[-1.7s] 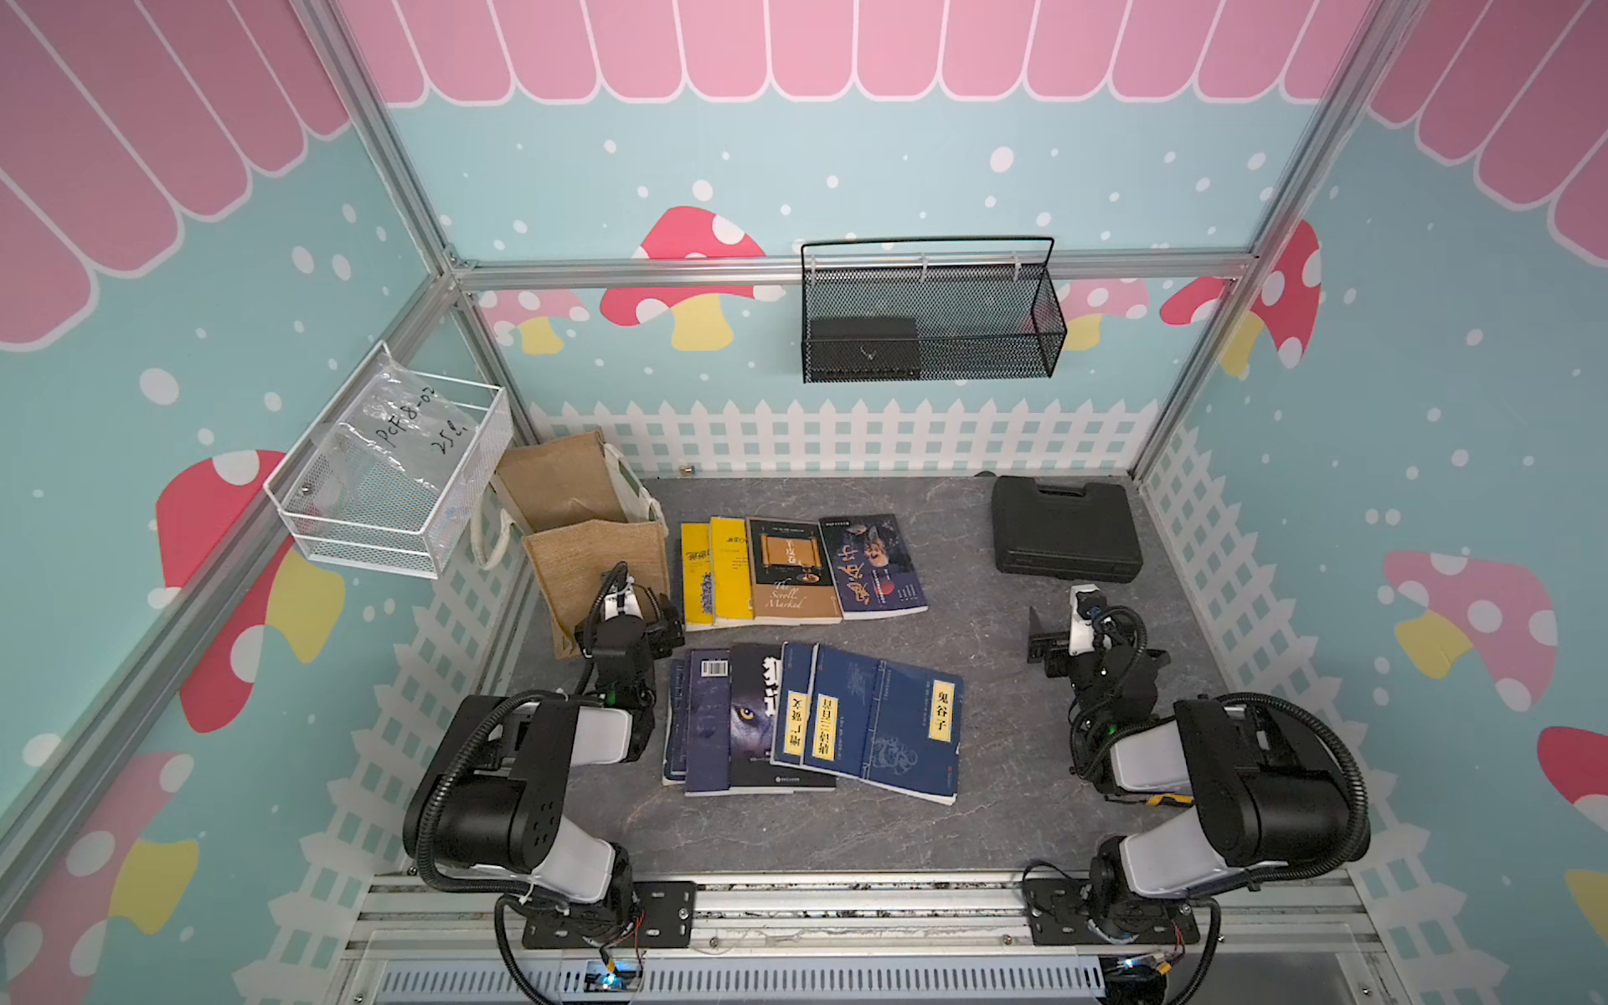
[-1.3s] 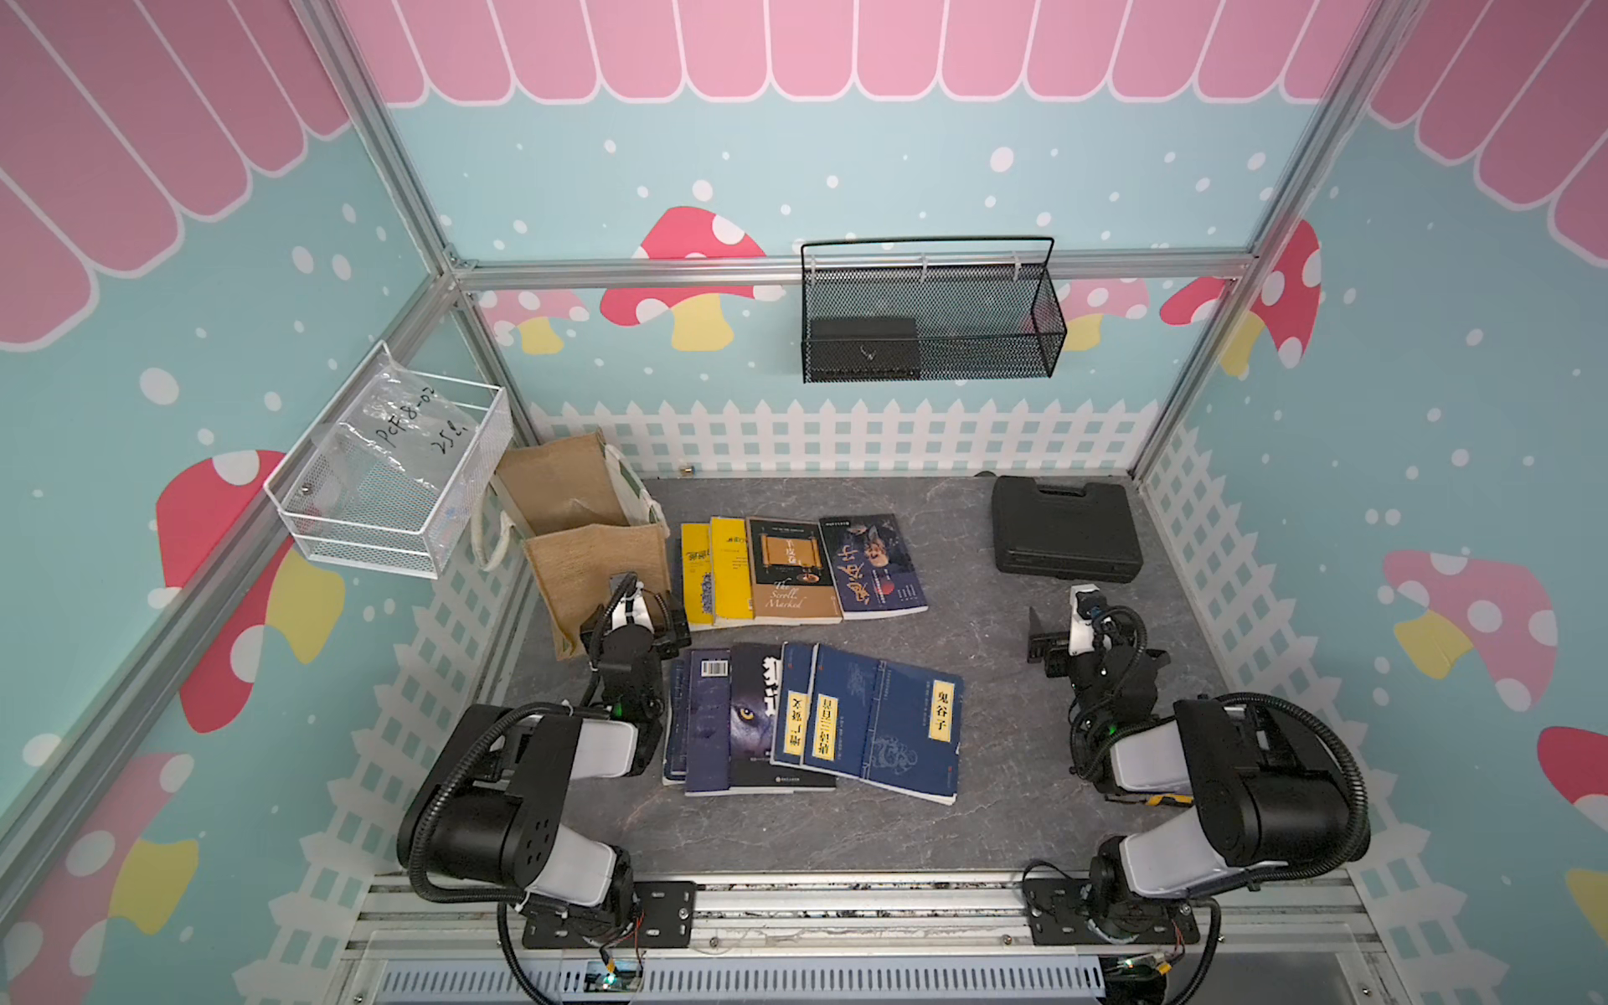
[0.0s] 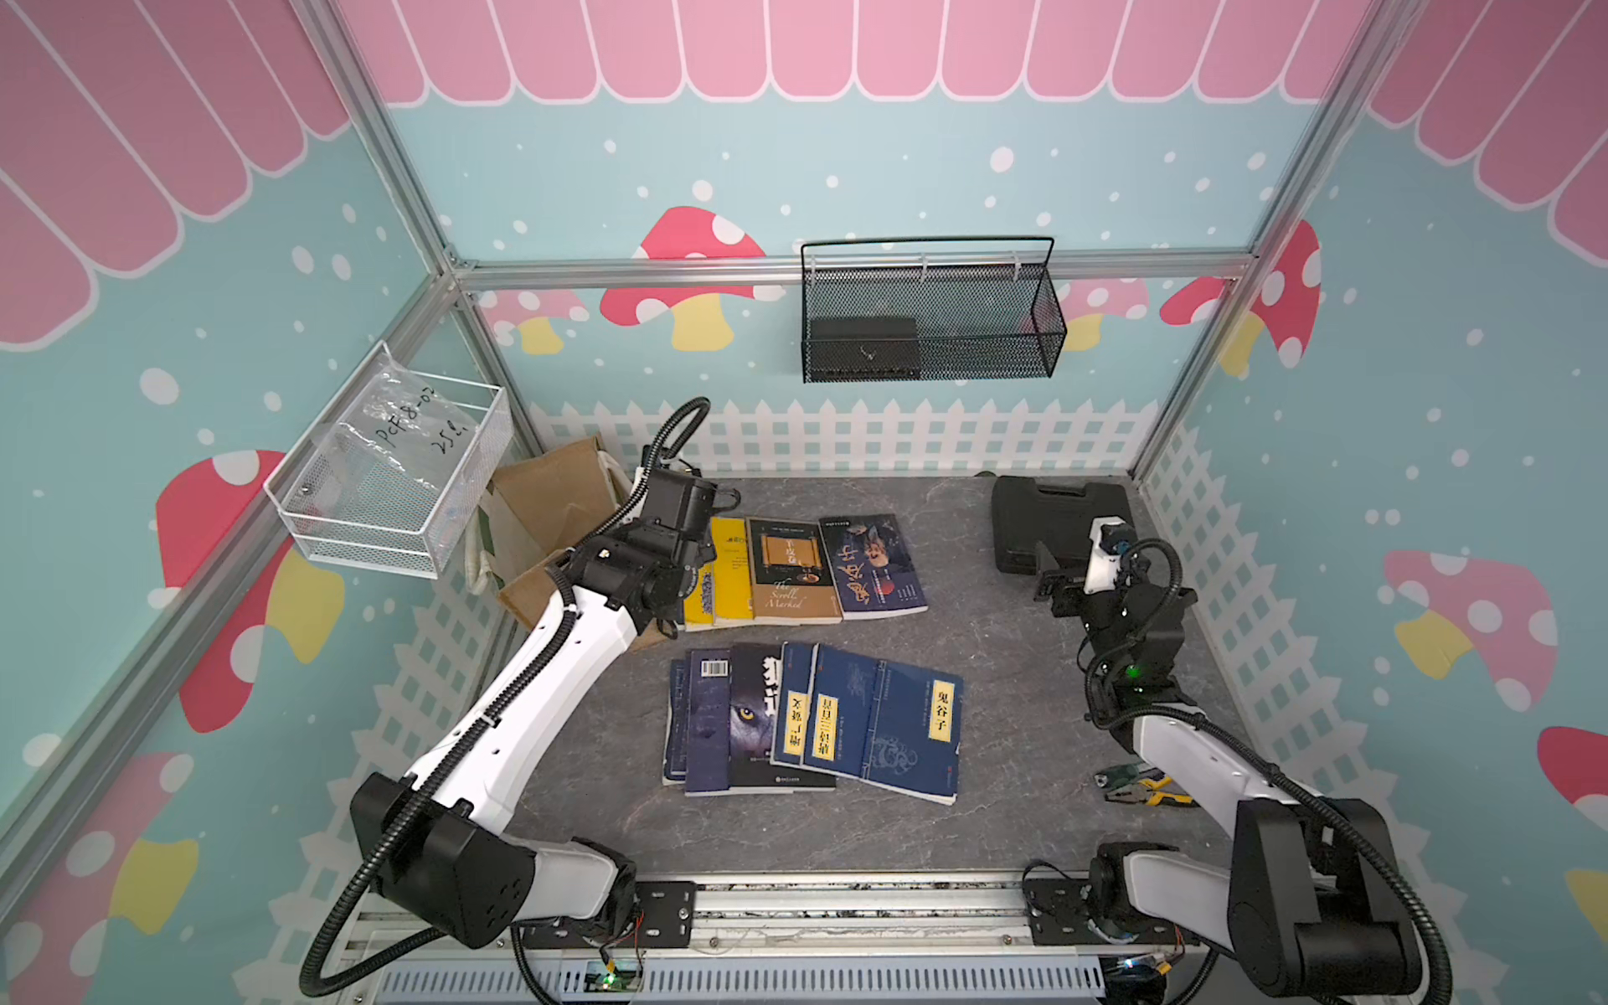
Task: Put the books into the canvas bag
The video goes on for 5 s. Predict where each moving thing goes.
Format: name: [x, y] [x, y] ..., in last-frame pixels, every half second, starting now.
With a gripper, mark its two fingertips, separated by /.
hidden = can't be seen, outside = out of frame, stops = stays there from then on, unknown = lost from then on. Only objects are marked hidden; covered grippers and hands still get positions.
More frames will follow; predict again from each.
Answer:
burlap and green canvas bag: [568, 540] [570, 546] [572, 552] [561, 573] [530, 610] [516, 618] [536, 612] [568, 603] stops
robot's left gripper: [607, 545]/[679, 525] [593, 527]/[658, 509] [617, 544]/[638, 539] [608, 581]/[611, 581] [622, 608]/[625, 608] [591, 620]/[595, 620] [634, 619]/[638, 621] [617, 600]/[673, 617] [747, 569]/[817, 583] [748, 607]/[811, 601] [683, 698]/[746, 682]
robot's right gripper: [1039, 545]/[1104, 541] [961, 599]/[1011, 591] [906, 679]/[949, 662] [876, 691]/[918, 670] [898, 694]/[947, 680] [884, 666]/[931, 647] [890, 590]/[935, 583] [887, 590]/[931, 581] [894, 588]/[938, 580] [904, 610]/[947, 600] [893, 646]/[936, 629]

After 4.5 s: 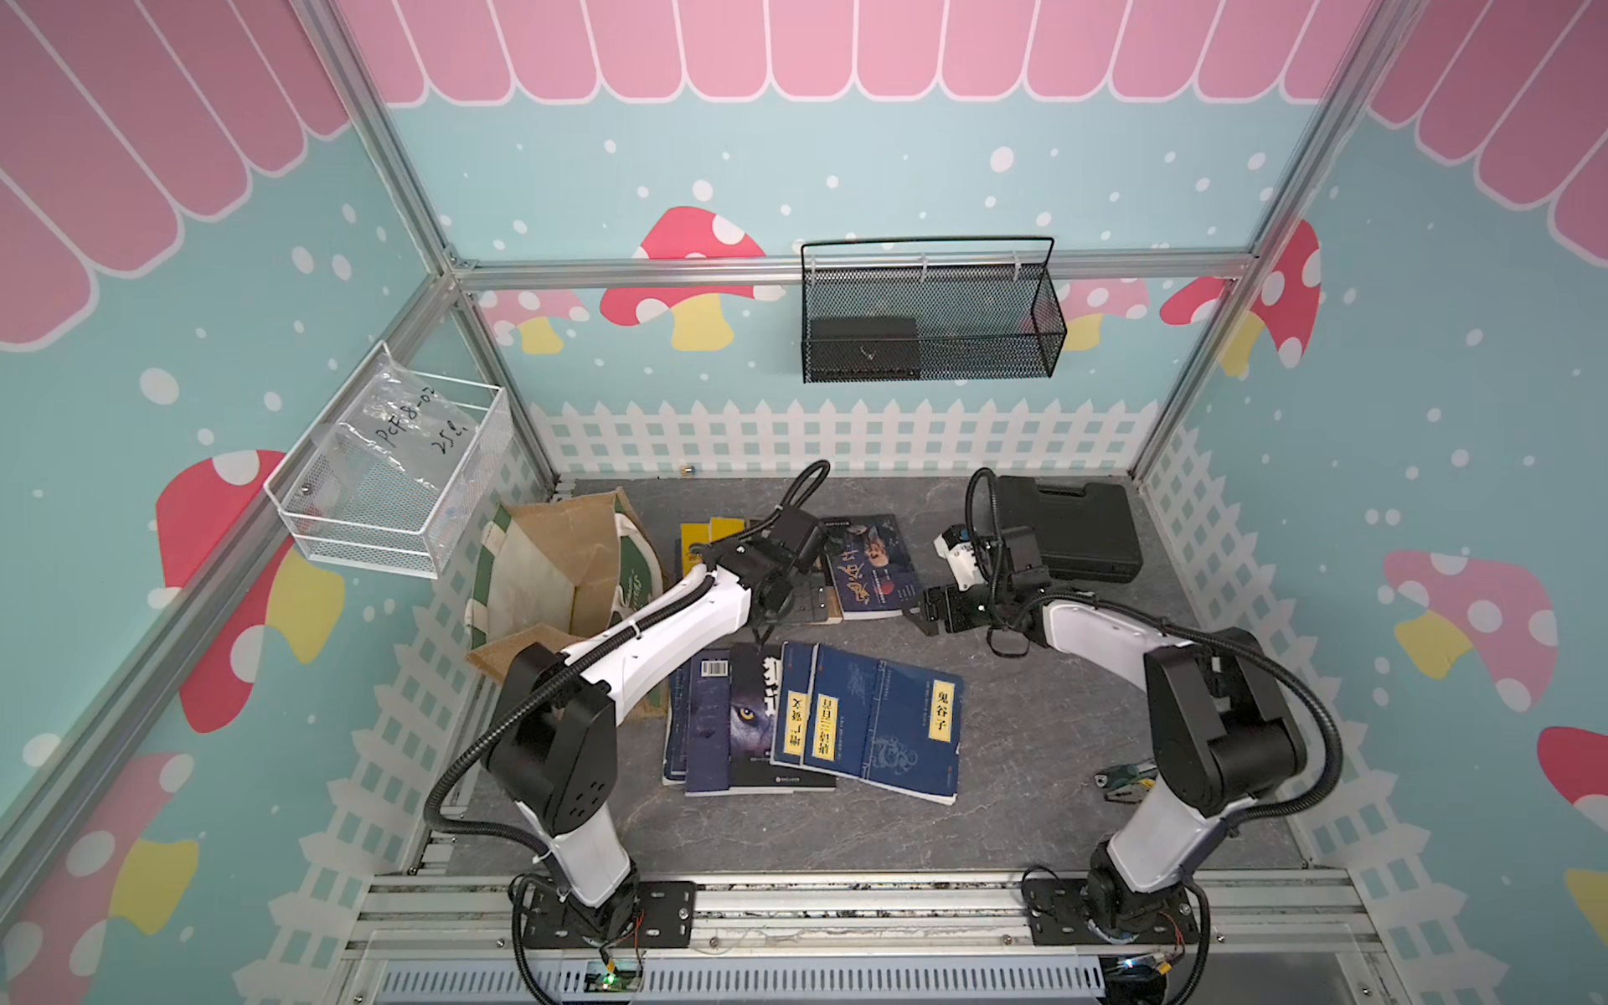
blue book with yellow label: [912, 731] [912, 731] [912, 731] [937, 734] [1023, 734] [1050, 734] stops
blue book with yellow label: [852, 714] [852, 714] [854, 714] [879, 711] [960, 714] [985, 711] stops
blue book with yellow label: [822, 709] [822, 709] [823, 709] [852, 706] [932, 709] [955, 706] stops
dark book with wolf eye cover: [761, 719] [761, 719] [761, 719] [789, 711] [872, 716] [892, 716] stops
navy blue book: [716, 719] [716, 719] [716, 719] [741, 714] [824, 716] stops
robot's left gripper: [748, 607]/[811, 601] [683, 698]/[746, 682] [657, 720]/[712, 684] [699, 709]/[751, 677] [775, 717]/[831, 697] [765, 633]/[823, 614] [825, 579]/[876, 563] [830, 585]/[877, 567] [829, 584]/[854, 571] [838, 580]/[840, 579] [848, 576]/[850, 574]
robot's right gripper: [904, 610]/[947, 600] [893, 646]/[936, 629] [898, 653]/[940, 635] [894, 647]/[938, 629] [898, 613]/[945, 603] [895, 578]/[940, 570] [888, 575]/[929, 570] [877, 574]/[910, 570] [881, 580]/[907, 578] stops

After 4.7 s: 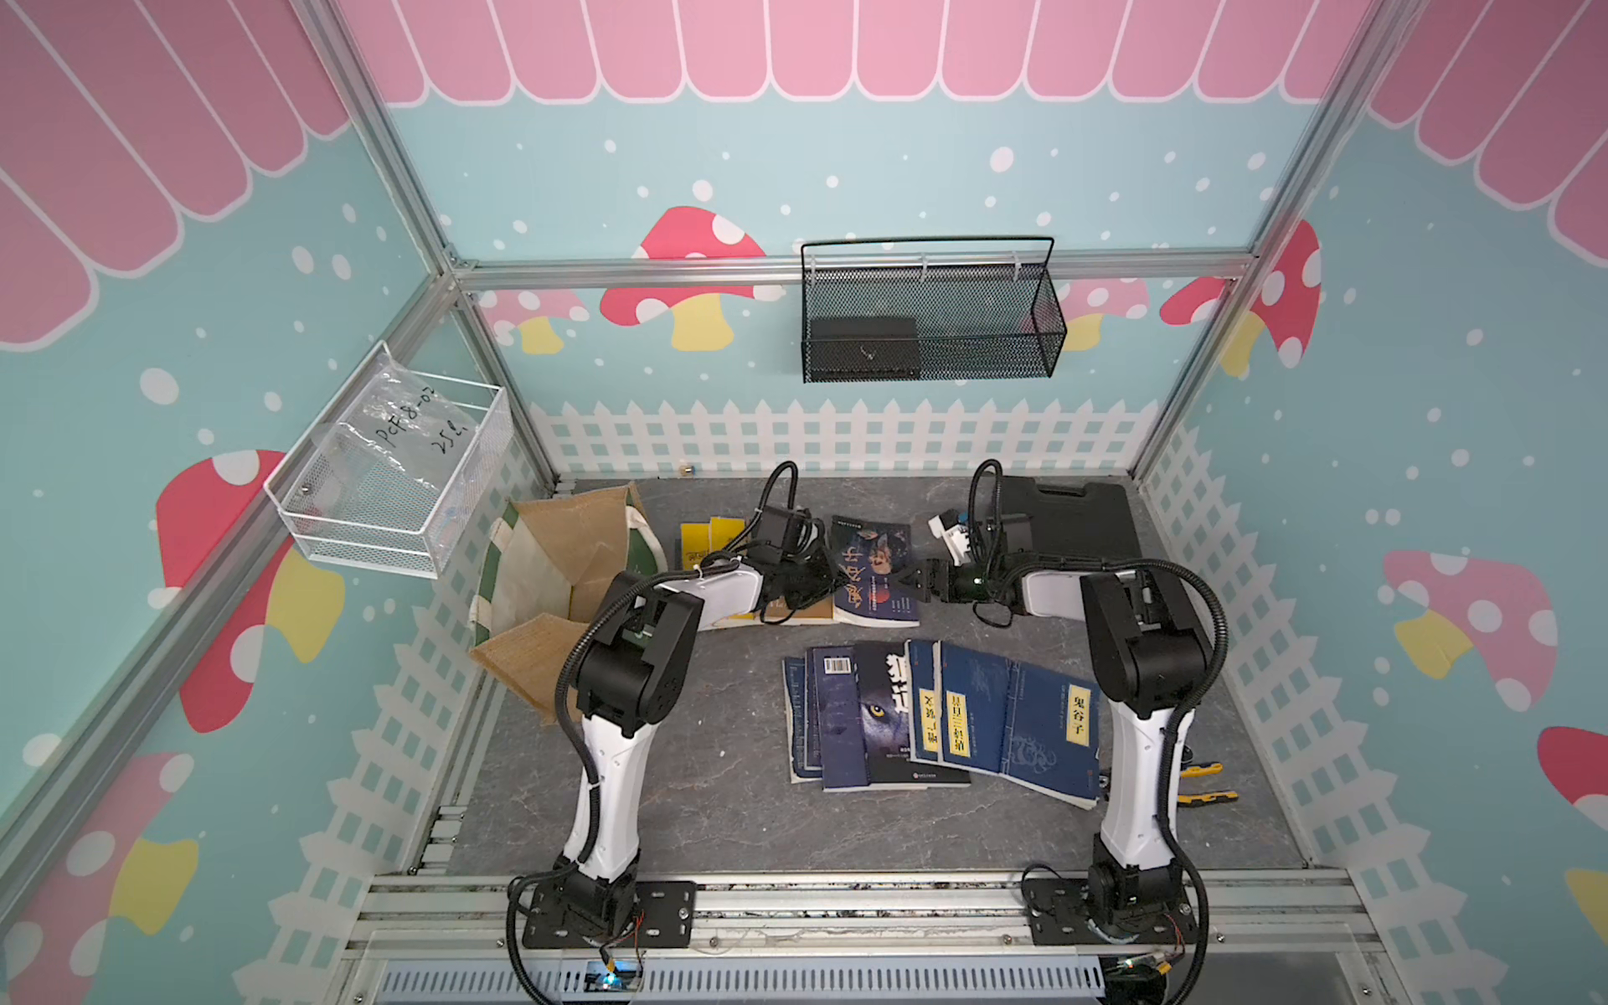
purple book with orange calligraphy: [874, 570] [873, 563] [872, 556] [878, 558] [879, 568] [892, 555] [888, 577] [865, 602] [837, 643] [839, 653] [856, 610]
robot's left gripper: [844, 582]/[846, 580] [849, 577]/[850, 575] [841, 563]/[842, 560] [848, 573]/[849, 570] [837, 591]/[860, 570] [799, 558]/[842, 545] [856, 589]/[881, 591] [836, 601]/[841, 602] [816, 647]/[820, 650] [810, 660]/[815, 663] [709, 557]/[766, 568]
robot's right gripper: [889, 581]/[914, 583] [894, 576]/[920, 582] [896, 575]/[922, 581] [890, 560]/[904, 567] [894, 563]/[896, 565] [910, 548]/[912, 548] [911, 579]/[909, 578] [904, 557]/[911, 534] [883, 585]/[903, 549] [859, 610]/[860, 605] [881, 573]/[885, 567]

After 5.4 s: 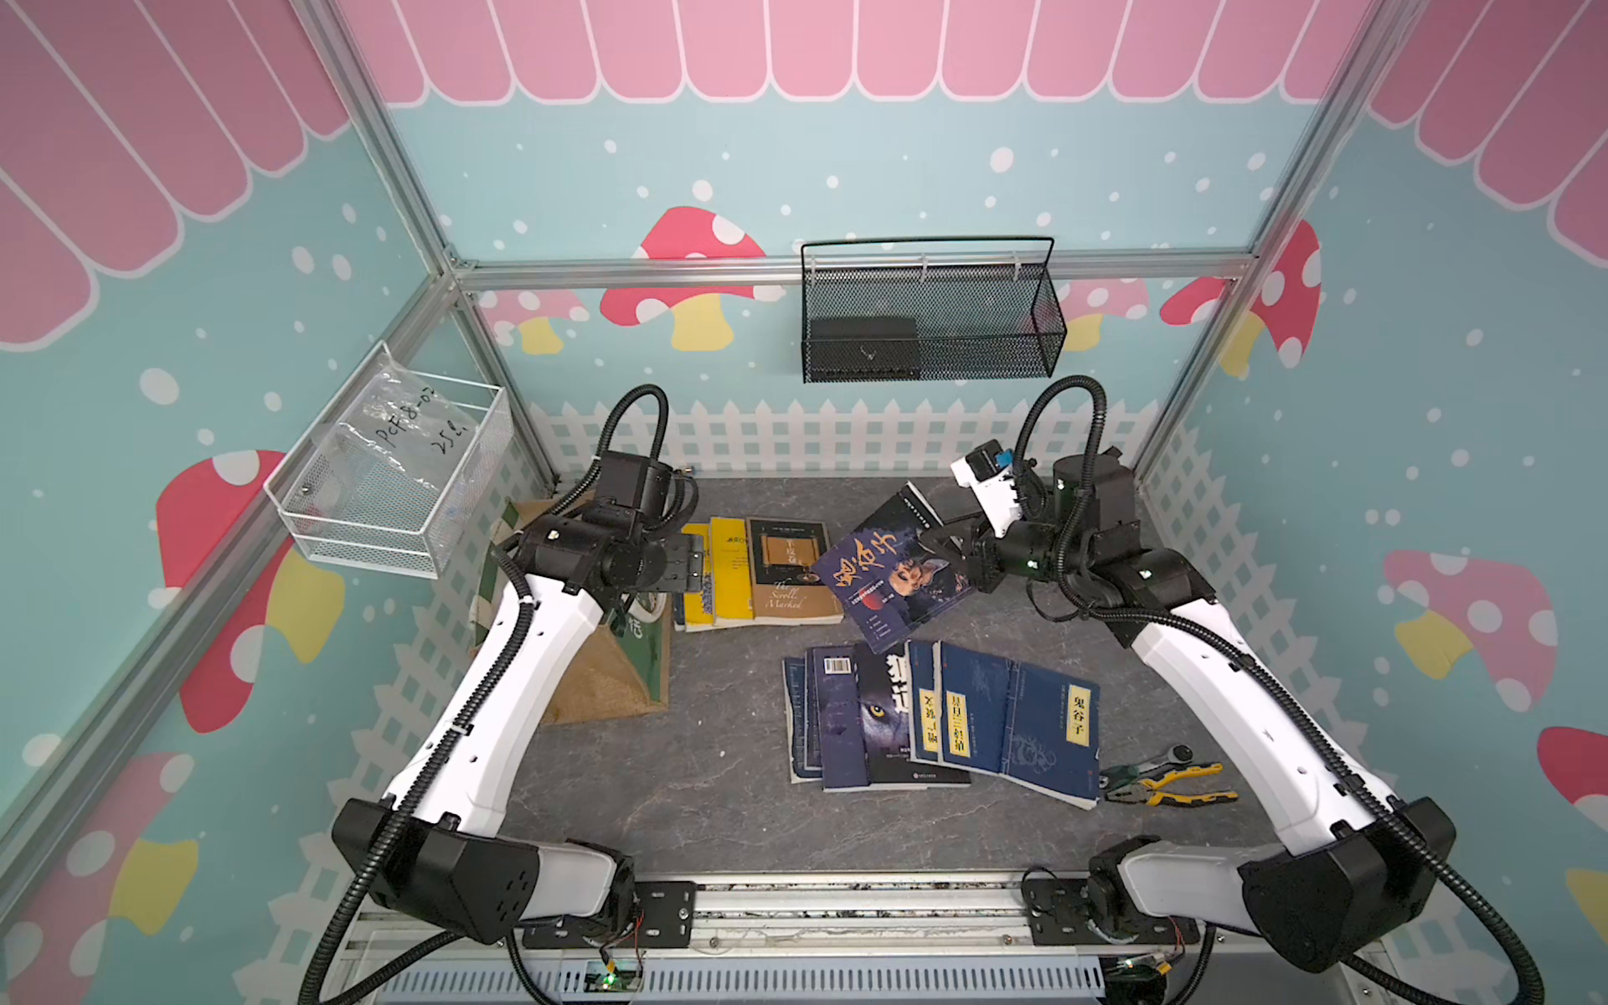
burlap and green canvas bag: [575, 611] [575, 611] [620, 682] [646, 721] [653, 731] [653, 729] [655, 717] [686, 669] [695, 688] [646, 713] [612, 715]
purple book with orange calligraphy: [895, 568] [900, 573] [903, 558] [903, 550] [887, 552] [871, 545] [869, 543] [875, 541] [859, 532] [832, 584] [794, 567]
robot's left gripper: [628, 562]/[692, 563] [622, 590]/[651, 590] [672, 646]/[676, 646] [723, 725]/[727, 728] [687, 657]/[748, 684] [554, 653]/[619, 639] [580, 655]/[582, 655] [619, 595]/[620, 594] [678, 586]/[679, 586] [680, 572]/[688, 575] [570, 549]/[634, 542]
robot's right gripper: [923, 536]/[929, 531] [929, 543]/[934, 538] [933, 526]/[939, 522] [939, 522]/[945, 518] [928, 524]/[934, 519] [908, 517]/[913, 511] [908, 518]/[913, 511] [903, 513]/[909, 509] [903, 498]/[910, 493] [851, 596]/[855, 587] [848, 538]/[854, 531]

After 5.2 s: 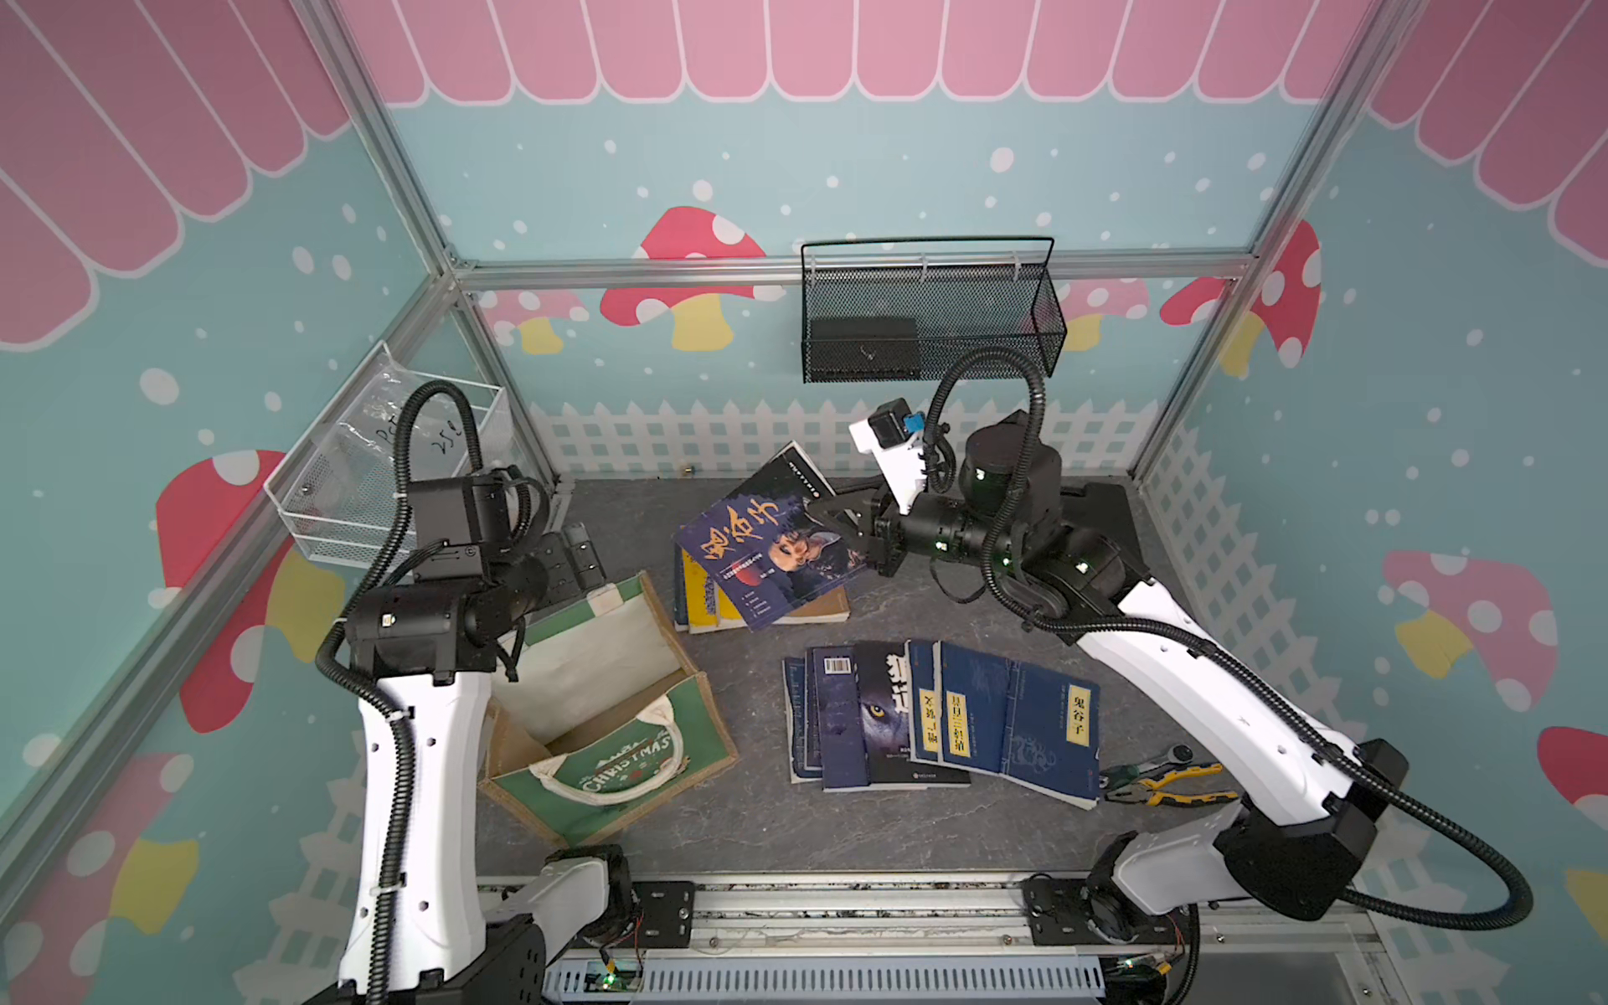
burlap and green canvas bag: [606, 711] [588, 729] [604, 712] [619, 695] [641, 679] [668, 664] [674, 659] [666, 661] [662, 669] [668, 660] [684, 659]
purple book with orange calligraphy: [776, 538] [668, 585] [681, 582] [693, 579] [711, 586] [731, 600] [708, 614] [656, 628] [682, 620] [703, 620] [731, 625]
robot's left gripper: [508, 579]/[589, 550] [427, 650]/[509, 595] [412, 676]/[490, 616] [387, 683]/[467, 619] [451, 663]/[523, 607] [488, 630]/[554, 581] [538, 617]/[601, 581] [537, 598]/[592, 569] [514, 605]/[575, 572] [560, 594]/[615, 569] [588, 545]/[643, 527]
robot's right gripper: [813, 507]/[819, 500] [711, 542]/[716, 535] [673, 508]/[678, 500] [684, 558]/[692, 553] [691, 492]/[700, 485] [707, 576]/[715, 570] [728, 590]/[737, 585] [650, 607]/[657, 601] [666, 622]/[671, 614] [690, 594]/[697, 588] [725, 603]/[732, 597]

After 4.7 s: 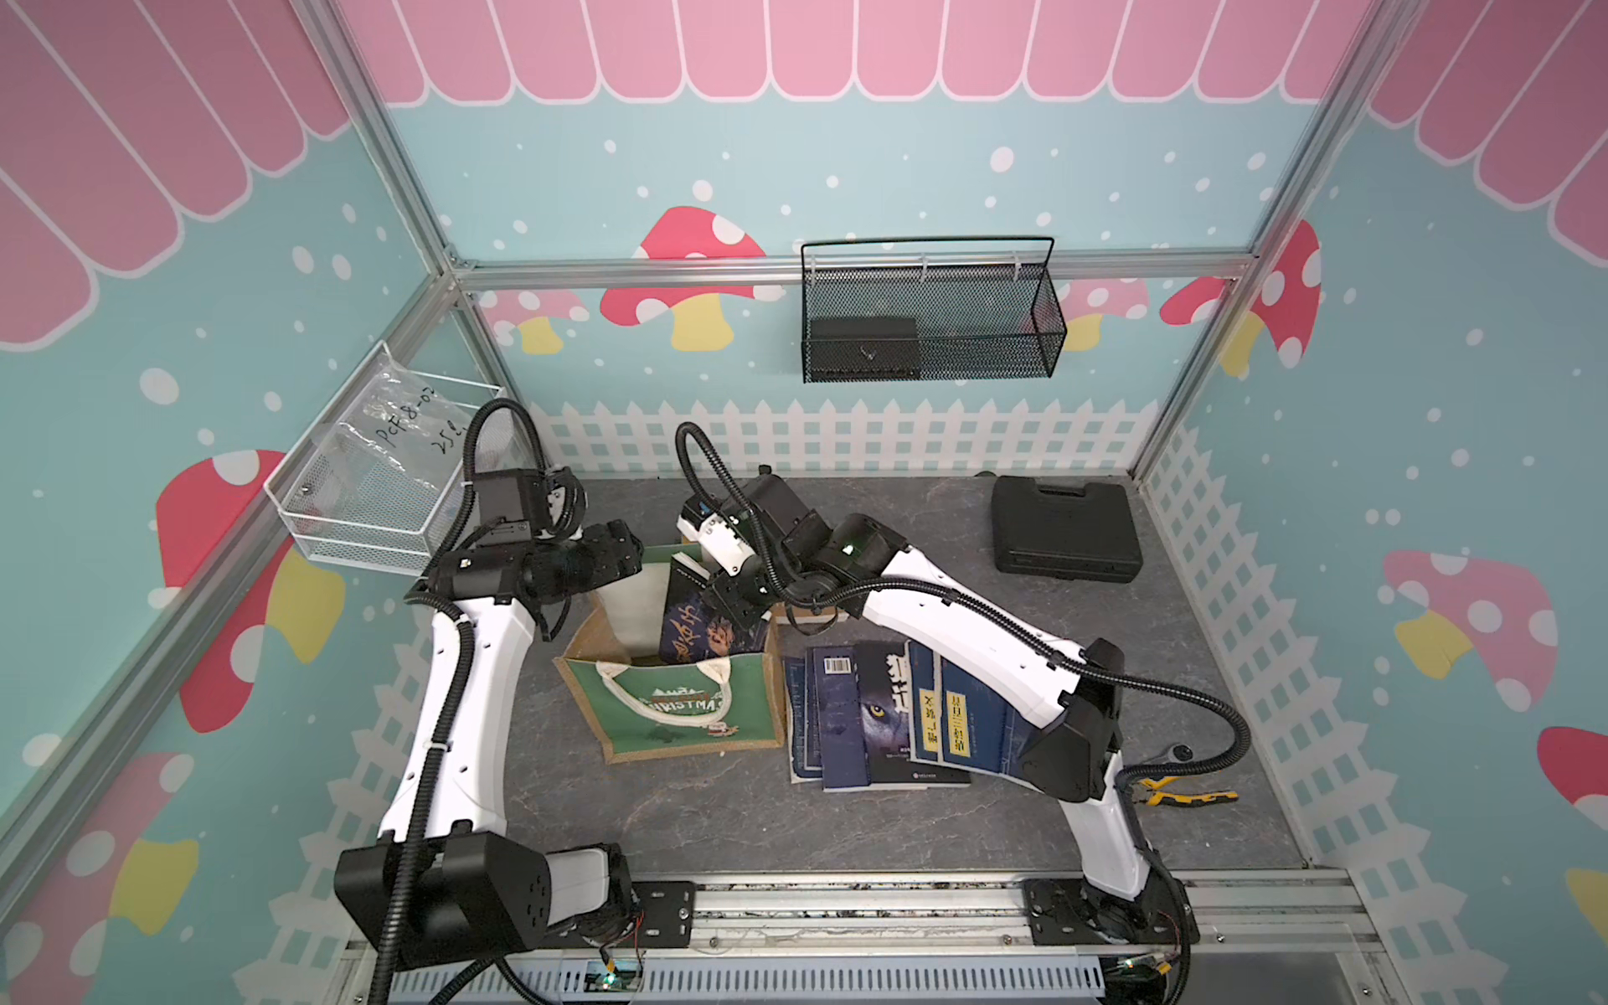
burlap and green canvas bag: [673, 656] [691, 661] [708, 663] [671, 701] [668, 699] [668, 696] [661, 697] [649, 697] [648, 696] [642, 696] [635, 698]
purple book with orange calligraphy: [711, 621] [744, 628] [761, 608] [684, 606] [695, 600] [708, 603] [699, 633] [685, 645] [681, 648] [658, 663] [649, 700]
robot's left gripper: [585, 568]/[638, 548] [599, 530]/[648, 517] [638, 566]/[661, 562] [622, 627]/[640, 624] [604, 635]/[621, 630] [593, 638]/[612, 633] [579, 636]/[581, 635] [563, 643]/[565, 643] [553, 646]/[564, 642] [527, 647]/[585, 626] [549, 615]/[621, 589]
robot's right gripper: [708, 596]/[715, 590] [739, 611]/[746, 604] [765, 589]/[772, 583] [680, 558]/[685, 552] [689, 569]/[695, 562] [706, 566]/[713, 559] [691, 591]/[698, 584] [680, 611]/[687, 603] [656, 610]/[678, 580] [650, 555]/[684, 507] [747, 530]/[795, 492]

